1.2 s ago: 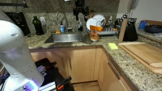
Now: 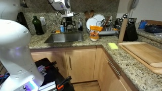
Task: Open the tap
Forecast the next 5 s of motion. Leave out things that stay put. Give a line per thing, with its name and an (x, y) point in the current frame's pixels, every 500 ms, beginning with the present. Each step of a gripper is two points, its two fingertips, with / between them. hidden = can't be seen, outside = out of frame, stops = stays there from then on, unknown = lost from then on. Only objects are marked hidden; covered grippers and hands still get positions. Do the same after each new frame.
gripper: (74, 29)/(67, 30) (75, 27)/(69, 29) (76, 27)/(70, 28) (72, 30)/(67, 30) (72, 30)/(67, 31) (73, 27)/(68, 29) stops

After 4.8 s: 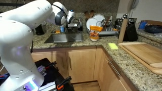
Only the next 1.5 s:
gripper: (72, 29)/(68, 30) (72, 29)/(69, 30) (72, 30)/(71, 30) (72, 30)/(72, 30)

